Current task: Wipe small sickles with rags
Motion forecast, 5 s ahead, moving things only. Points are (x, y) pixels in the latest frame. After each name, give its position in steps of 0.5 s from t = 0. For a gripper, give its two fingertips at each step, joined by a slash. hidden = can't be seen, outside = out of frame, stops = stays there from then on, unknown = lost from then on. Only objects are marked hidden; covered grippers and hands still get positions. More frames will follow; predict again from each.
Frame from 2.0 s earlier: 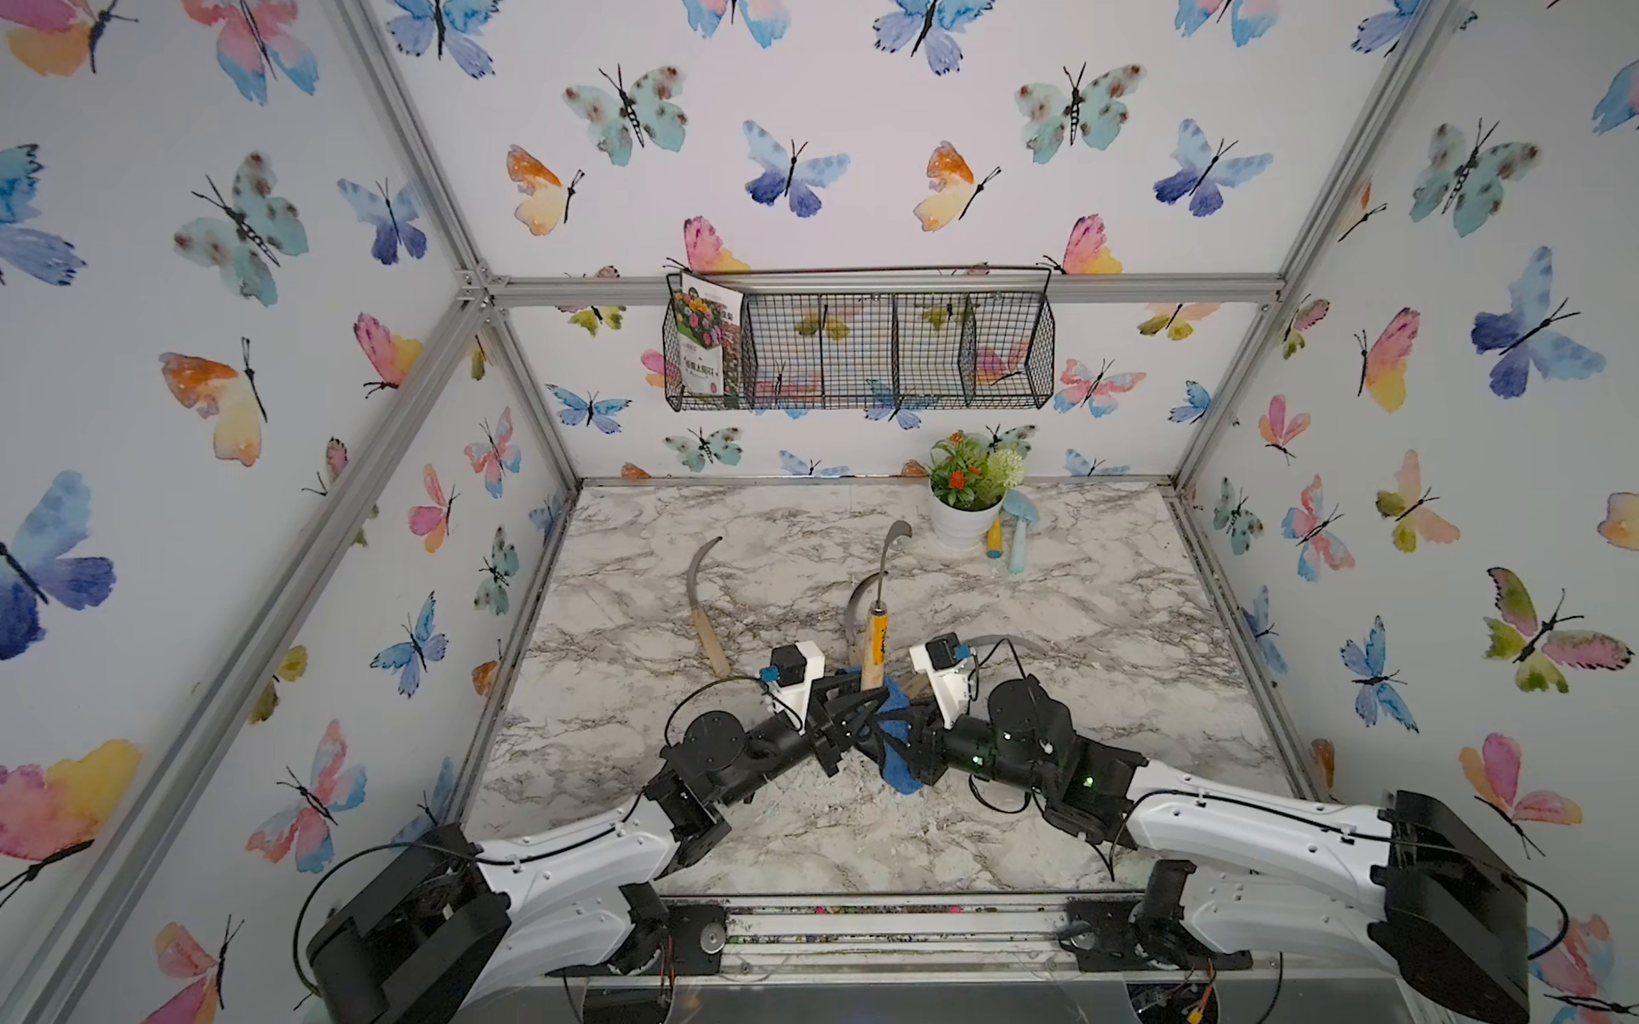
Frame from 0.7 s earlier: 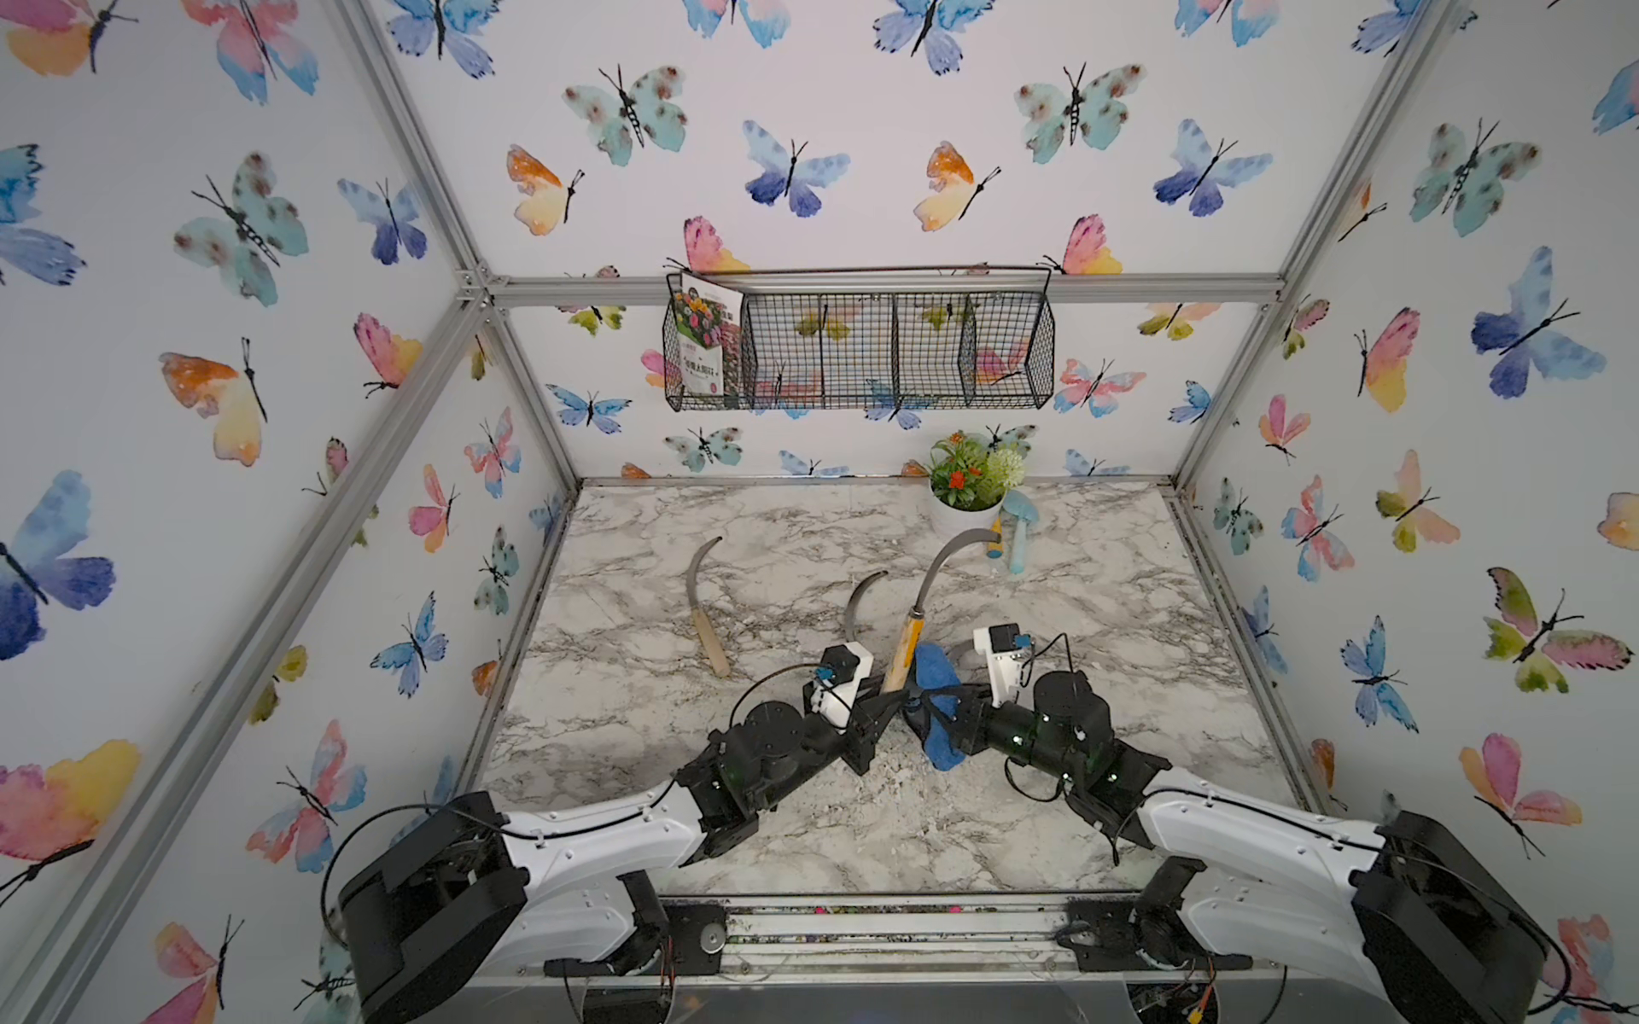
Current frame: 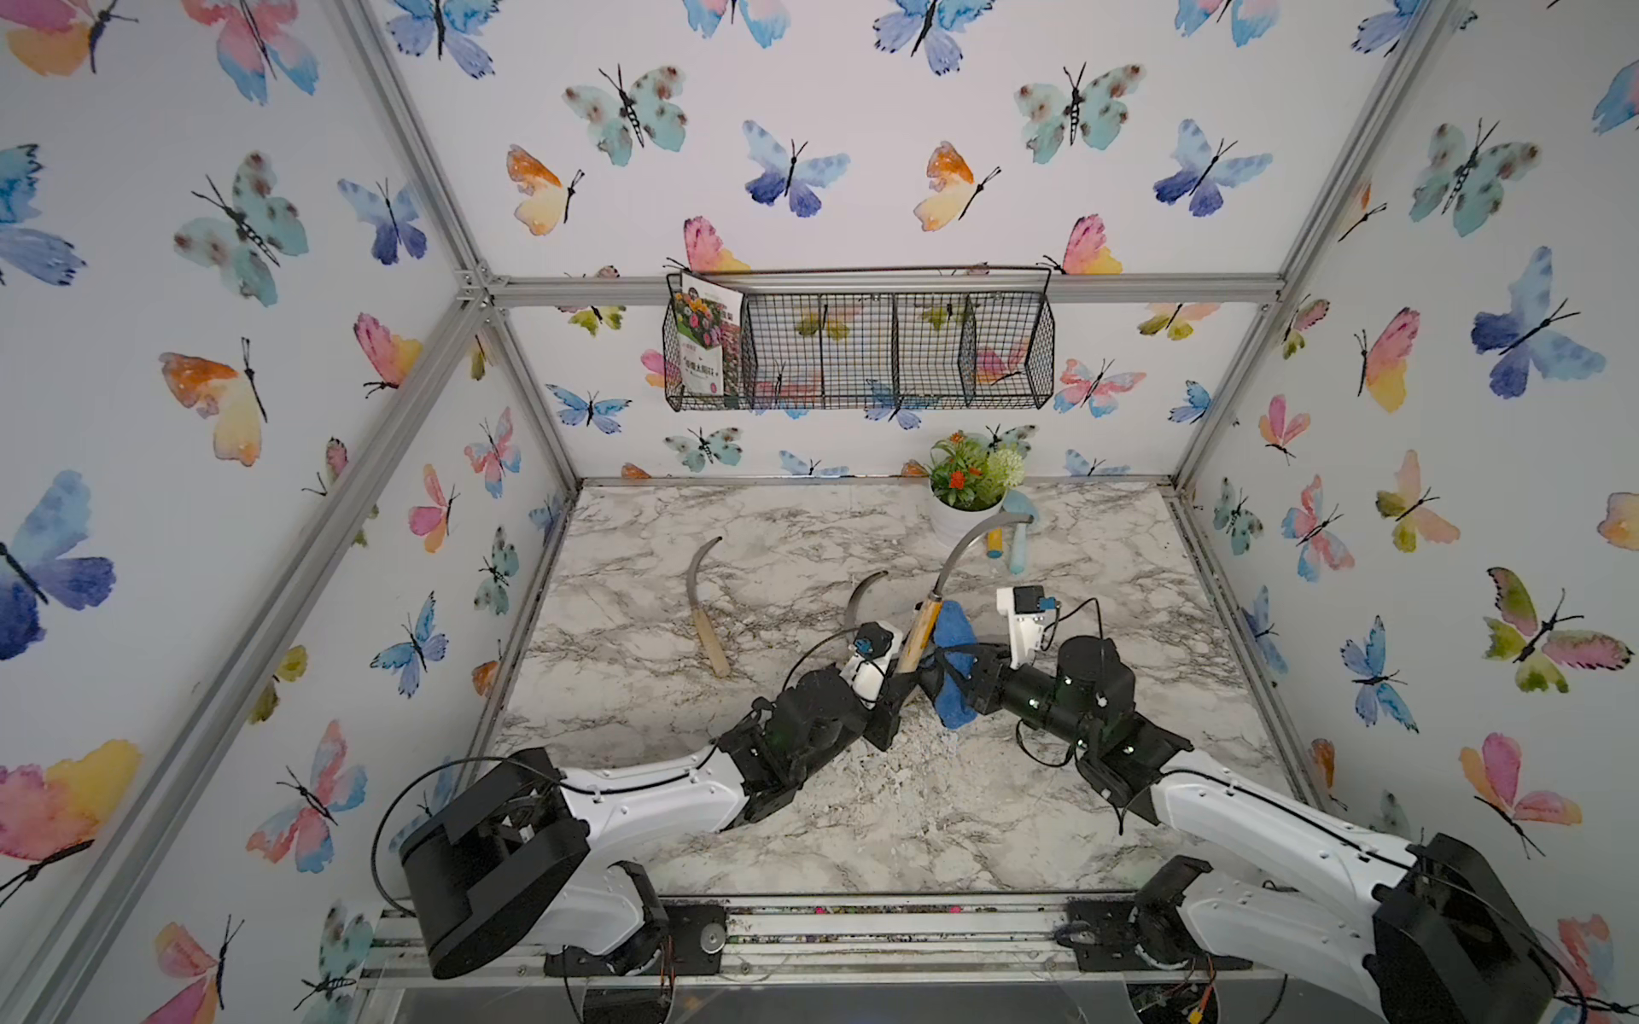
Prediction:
blue and grey rag: (953, 663) (951, 655) (940, 690) (944, 654) (935, 689) (949, 637) (952, 629) (948, 677) (946, 662) (927, 694) (976, 637)
robot's right gripper: (933, 646)/(937, 645) (943, 622)/(946, 622) (911, 688)/(914, 688) (926, 625)/(930, 625) (908, 676)/(911, 676) (926, 634)/(929, 633) (933, 628)/(936, 627) (923, 689)/(925, 688) (928, 643)/(931, 641) (900, 695)/(902, 694) (959, 636)/(962, 635)

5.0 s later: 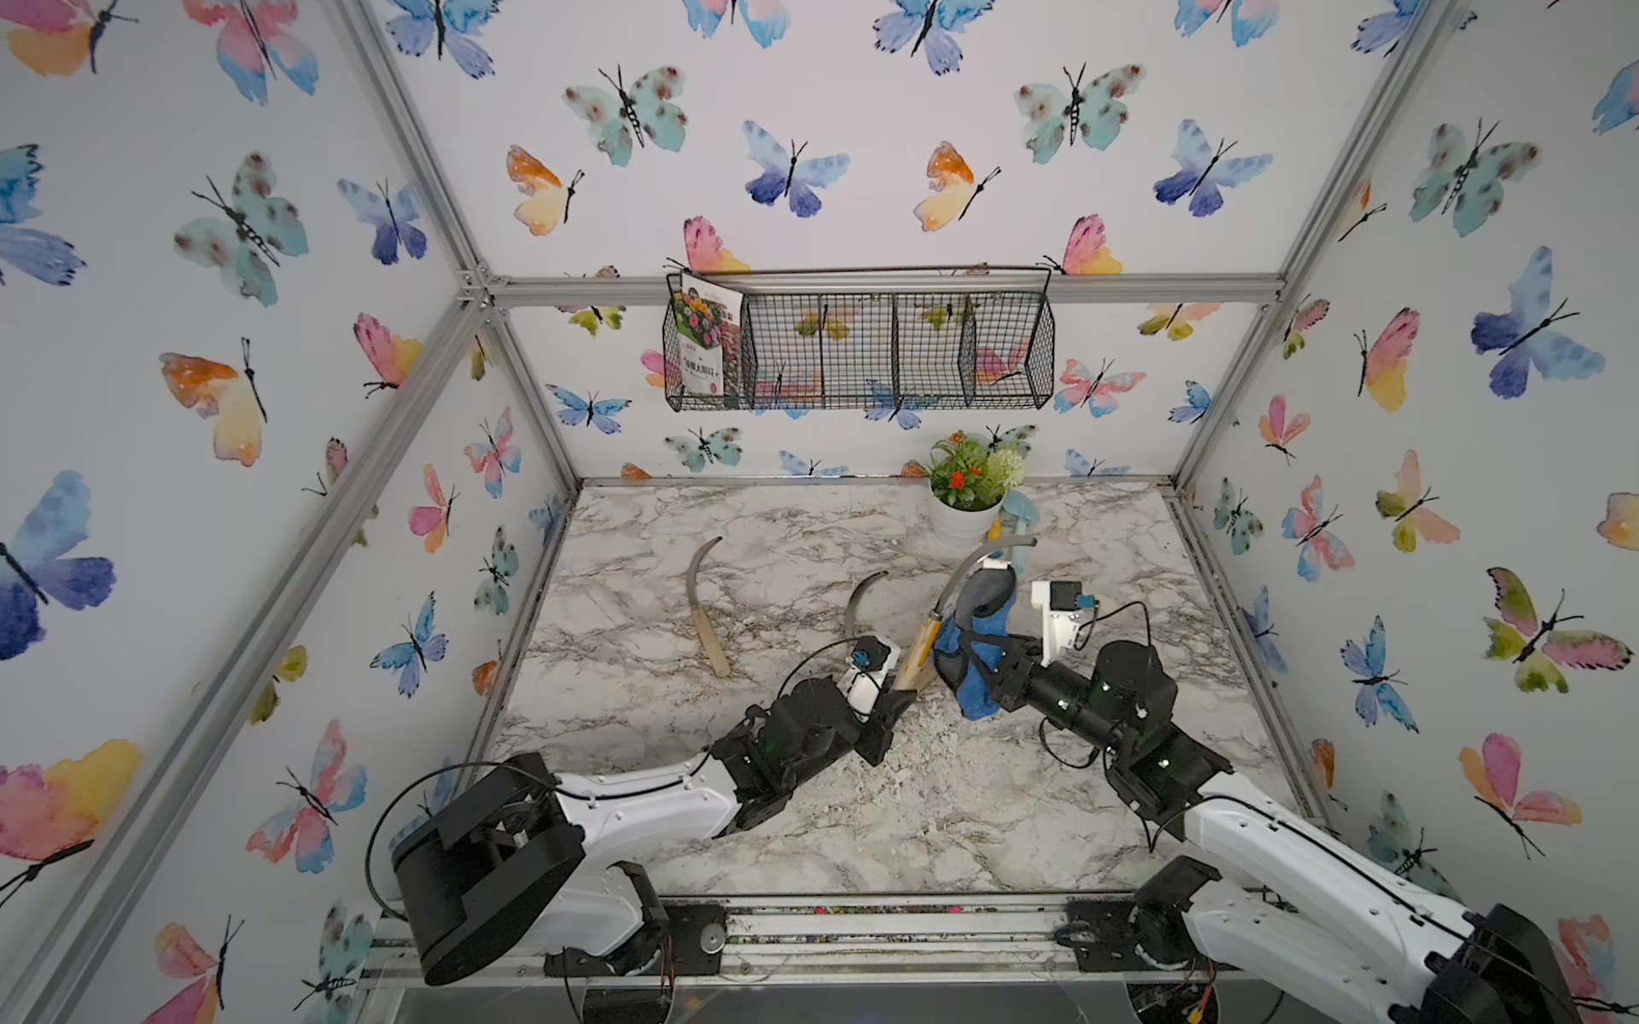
sickle with orange-labelled wooden handle: (940, 617) (945, 617) (966, 627) (976, 632) (968, 625) (966, 622) stops
blue and grey rag: (976, 637) (1042, 637) (1017, 649) (986, 655) (1002, 584) (1022, 540) (998, 590) (1001, 579) (1003, 589) (996, 625) (987, 616)
robot's left gripper: (898, 682)/(910, 691) (902, 684)/(913, 694) (925, 684)/(935, 693) (935, 711)/(945, 718) (937, 700)/(947, 707) (938, 703)/(947, 709) (934, 712)/(944, 718) (938, 706)/(948, 713) stops
robot's right gripper: (959, 636)/(962, 635) (1027, 630)/(1029, 630) (1001, 644)/(1002, 645) (974, 645)/(975, 646) (980, 591)/(981, 592) (1012, 531)/(1014, 531) (975, 607)/(976, 608) (991, 571)/(992, 571) (995, 565)/(997, 565) (983, 612)/(985, 612) (991, 562)/(993, 562)

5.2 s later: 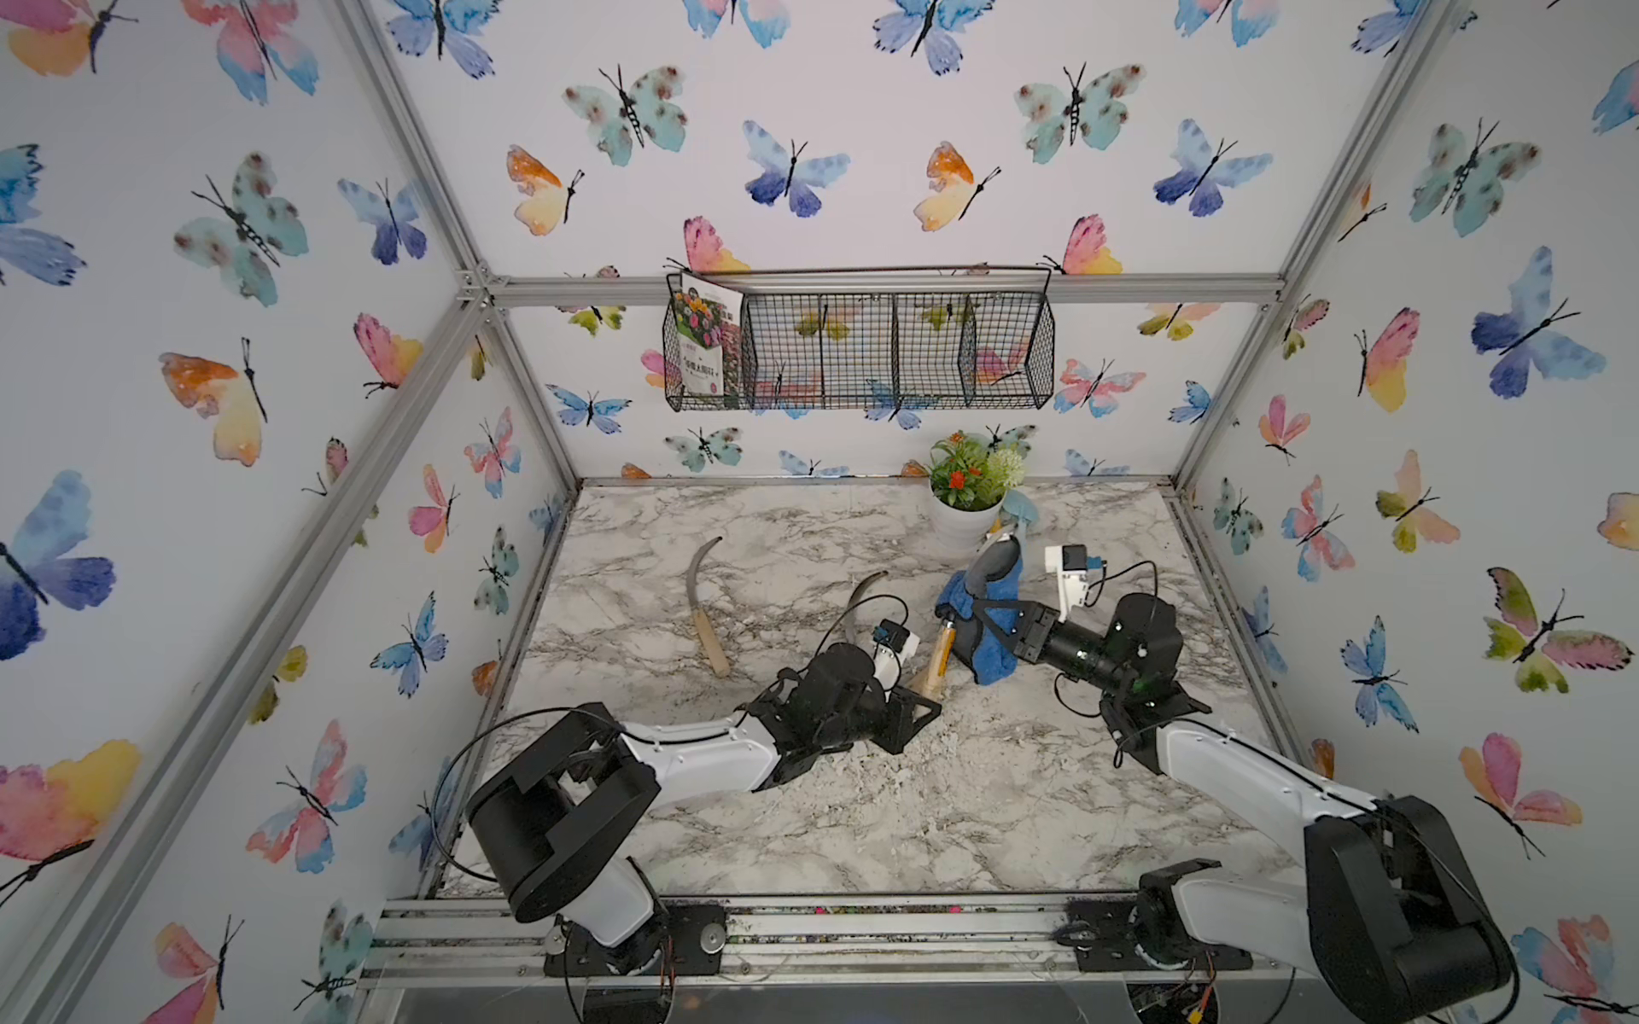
sickle with orange-labelled wooden handle: (953, 625) (948, 622) (883, 604) (787, 582) stops
blue and grey rag: (983, 612) (988, 587) (1048, 564) (1056, 623) (1050, 639) (1033, 646) (1028, 649) (1036, 652) (1030, 665) stops
robot's left gripper: (926, 703)/(936, 708) (922, 706)/(932, 712) (879, 689)/(890, 692) (799, 669)/(812, 666) (777, 647)/(789, 643) (756, 656)/(813, 638) (806, 657)/(871, 656) (843, 710)/(898, 703) (832, 724)/(875, 717) (829, 715)/(853, 710) (823, 724)/(850, 724)
robot's right gripper: (971, 605)/(973, 605) (973, 576)/(975, 576) (1040, 550)/(1043, 549) (1044, 622)/(1048, 622) (1041, 632)/(1045, 631) (1020, 642)/(1023, 641) (1028, 648)/(1030, 646) (1028, 649)/(1031, 648) (1017, 663)/(1020, 662) stops

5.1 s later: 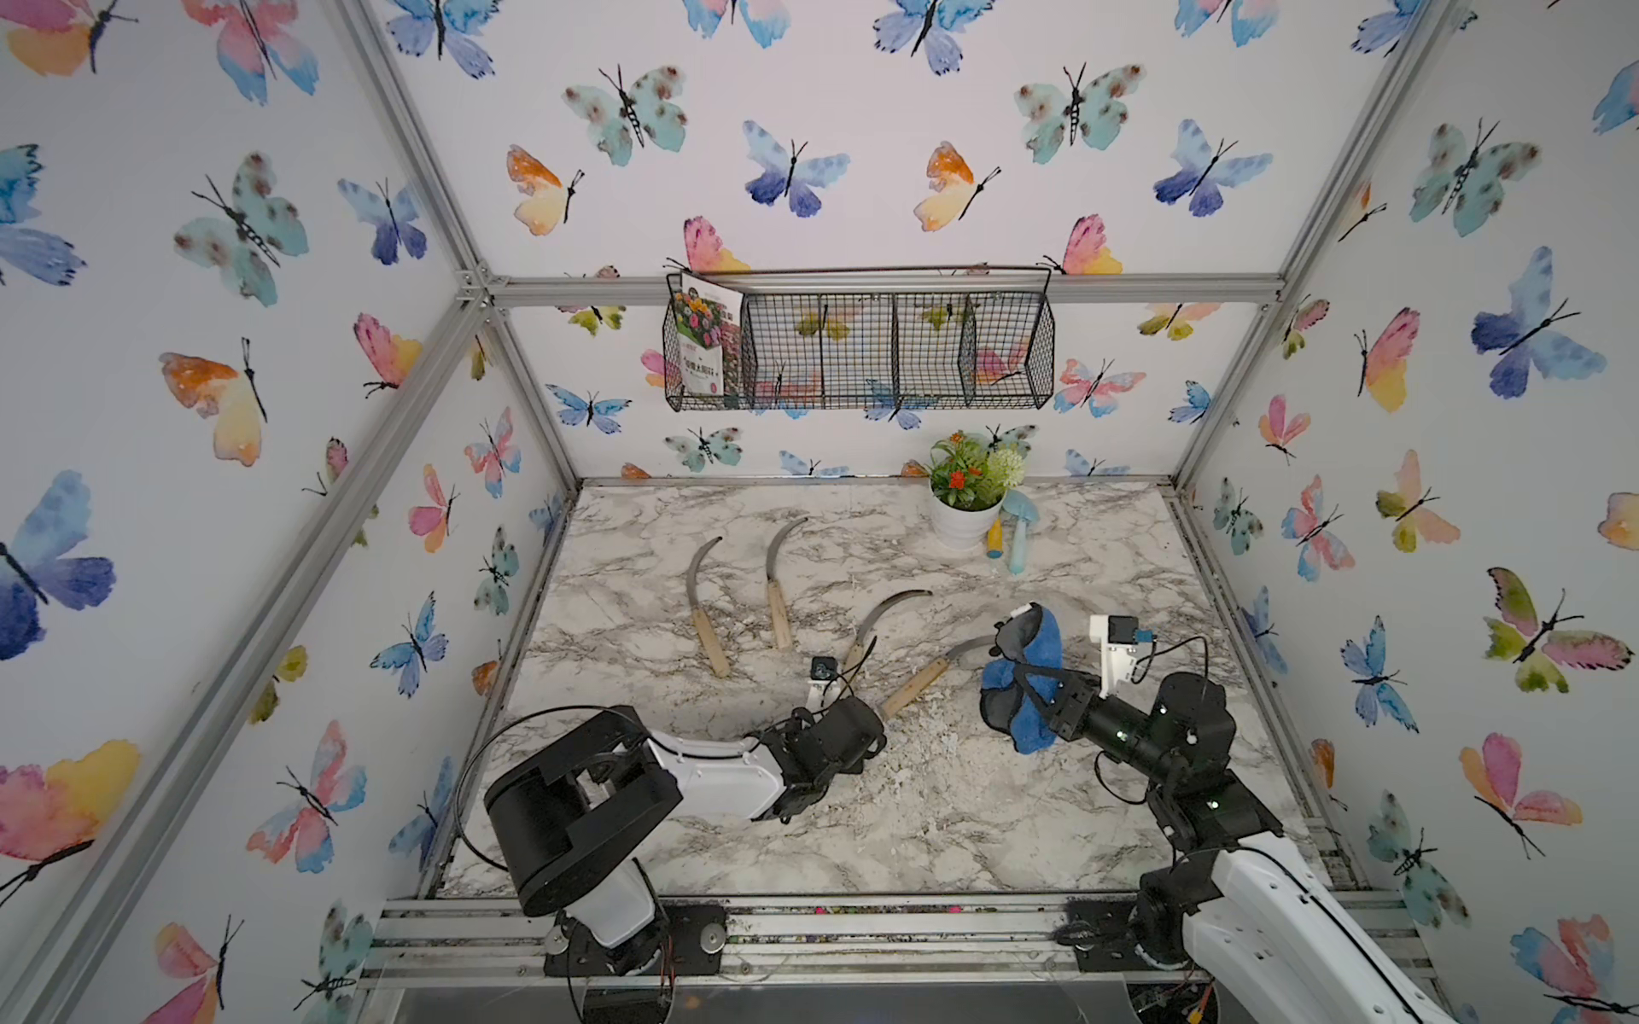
dark-bladed sickle with wooden handle: (860, 650) (858, 645) (862, 646) (926, 660) (956, 684) (973, 685) (981, 680) stops
blue and grey rag: (1022, 676) (1022, 676) (1026, 674) (1051, 653) (1024, 657) (978, 681) (969, 686) (993, 676) (985, 683) (1002, 680) (986, 679)
robot's left gripper: (824, 724)/(853, 725) (837, 713)/(852, 715) (836, 701)/(849, 703) (875, 696)/(887, 705) (920, 702)/(930, 714) (938, 698)/(947, 711) stops
robot's right gripper: (1015, 668)/(1017, 668) (1015, 668)/(1018, 668) (1018, 668)/(1021, 667) (1043, 649)/(1046, 648) (1015, 650)/(1018, 650) (933, 693)/(936, 692) (958, 673)/(962, 672) (975, 670)/(979, 669) (979, 673)/(982, 673) (976, 680)/(980, 679) (959, 678)/(963, 677)

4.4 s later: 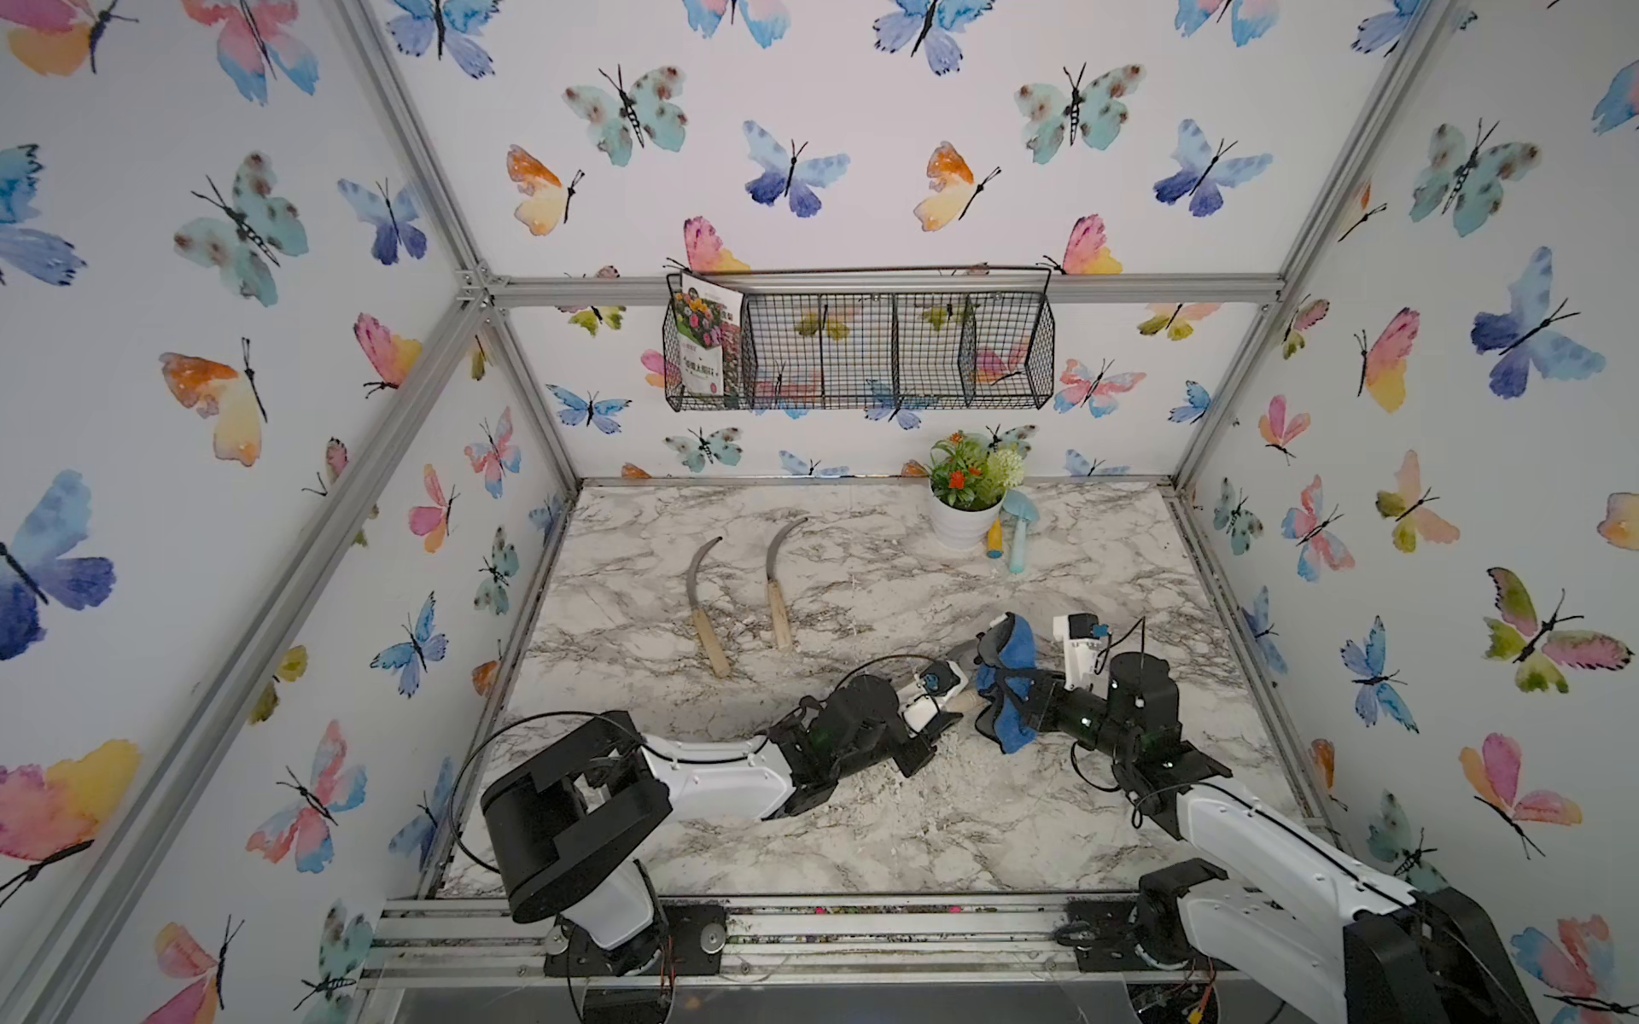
dark-bladed sickle with wooden handle: (988, 673) (988, 673) (986, 674) (976, 676) (966, 673) (960, 671) (949, 672) (937, 673) (932, 673) (931, 670) (917, 656)
blue and grey rag: (1007, 681) (990, 679) (998, 678) (968, 686) (971, 684) (983, 676) (1008, 662) (1032, 648) (1021, 641) (981, 644) (1021, 633)
robot's left gripper: (948, 701)/(957, 713) (946, 702)/(955, 715) (945, 702)/(954, 714) (937, 704)/(945, 716) (930, 699)/(939, 711) (920, 693)/(930, 704) (871, 655)/(882, 666) (860, 681)/(869, 694) (884, 708)/(890, 721) (883, 697)/(890, 710) (873, 689)/(882, 702)
robot's right gripper: (993, 673)/(997, 673) (948, 687)/(952, 686) (984, 670)/(989, 670) (959, 678)/(964, 678) (957, 679)/(962, 679) (970, 668)/(975, 668) (1043, 645)/(1049, 647) (1046, 623)/(1052, 626) (1018, 637)/(1024, 639) (958, 641)/(963, 641) (1017, 623)/(1023, 625)

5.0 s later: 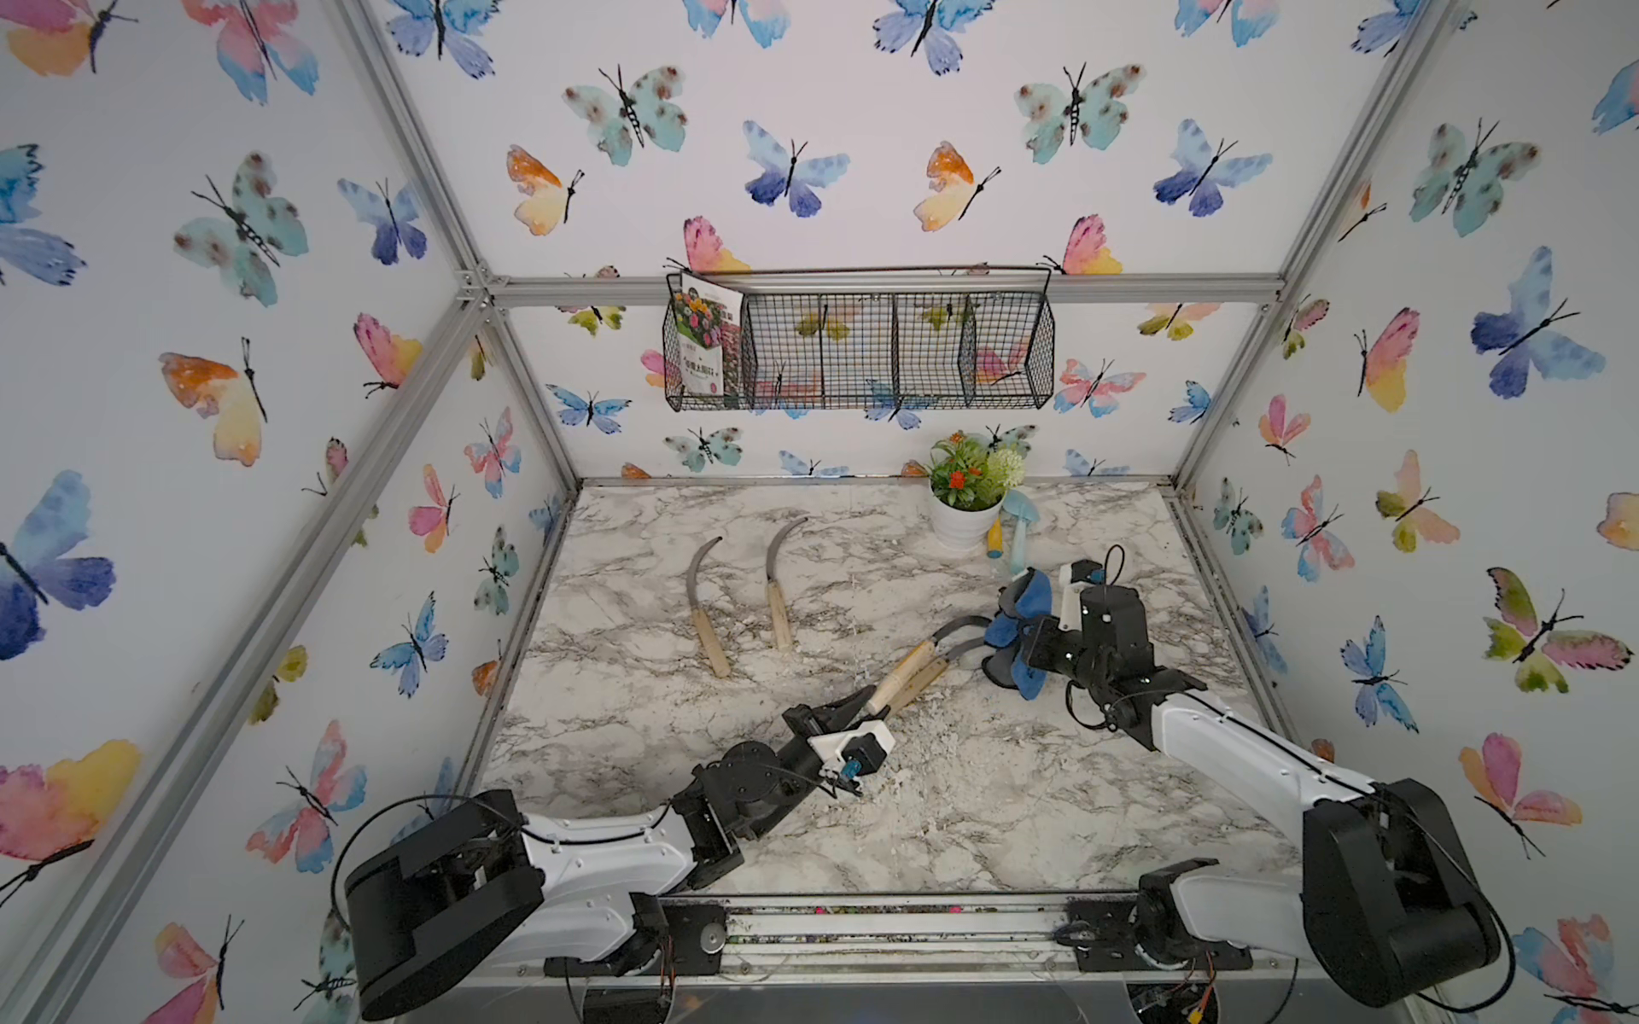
dark-bladed sickle with wooden handle: (919, 658) (881, 632) (888, 638) (891, 640) (890, 639) (890, 637) (891, 639) (892, 640) (894, 640) (892, 640) (880, 608)
blue and grey rag: (1017, 635) (1073, 609) (968, 611) (933, 610) (952, 612) (952, 614) (960, 612) (967, 606) (961, 599) (919, 615) (970, 621)
robot's left gripper: (874, 690)/(883, 703) (848, 669)/(859, 680) stops
robot's right gripper: (1016, 622)/(1022, 623) (1061, 600)/(1067, 602) (952, 589)/(958, 588) (892, 620)/(898, 618) (971, 604)/(977, 604) (926, 612)/(931, 610) (993, 603)/(998, 604) (914, 616)/(920, 614) (966, 589)/(971, 589) (908, 615)/(914, 614) (972, 613)/(977, 613)

